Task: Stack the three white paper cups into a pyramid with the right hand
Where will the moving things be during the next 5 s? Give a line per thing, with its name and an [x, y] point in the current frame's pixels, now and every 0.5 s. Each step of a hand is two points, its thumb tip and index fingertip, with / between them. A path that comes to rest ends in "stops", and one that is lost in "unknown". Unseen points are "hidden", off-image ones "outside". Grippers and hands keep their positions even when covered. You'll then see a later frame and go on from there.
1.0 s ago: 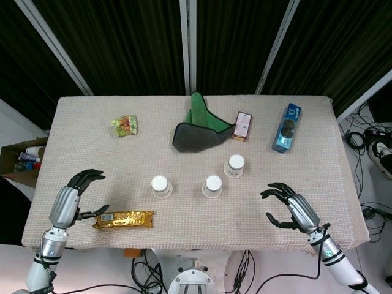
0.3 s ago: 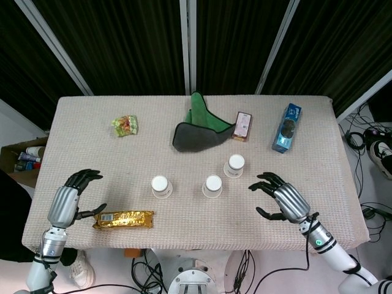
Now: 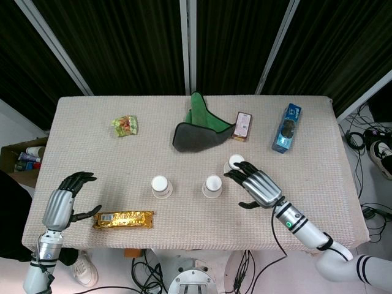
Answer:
white paper cup: [213, 186] [212, 187] [206, 186] [191, 187] [182, 188] stops
left robot hand: [100, 206]/[96, 178] [97, 207]/[93, 179] [95, 208]/[89, 179] [92, 209]/[86, 181] [90, 209]/[84, 182] [90, 209]/[84, 182] [89, 209]/[83, 182] [89, 209]/[83, 182] [91, 208]/[85, 181] stops
right robot hand: [239, 204]/[224, 175] [217, 194]/[201, 172] [211, 190]/[200, 175] [196, 192]/[183, 177] [187, 193]/[173, 179] [185, 194]/[171, 180] [184, 194]/[171, 179] [184, 193]/[168, 178] [195, 190]/[176, 170] [240, 170]/[228, 144] [241, 171]/[231, 152]

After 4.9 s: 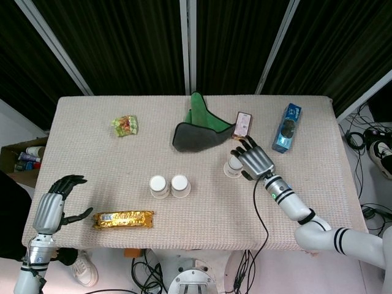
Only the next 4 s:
white paper cup: [234, 166] [232, 164] [189, 173] [169, 179] [167, 180] stops
right robot hand: [242, 171]/[232, 153] [239, 168]/[229, 151] [199, 175]/[184, 159] [179, 180]/[162, 165] [174, 182]/[157, 167] [174, 182]/[156, 167] [172, 182]/[155, 167] stops

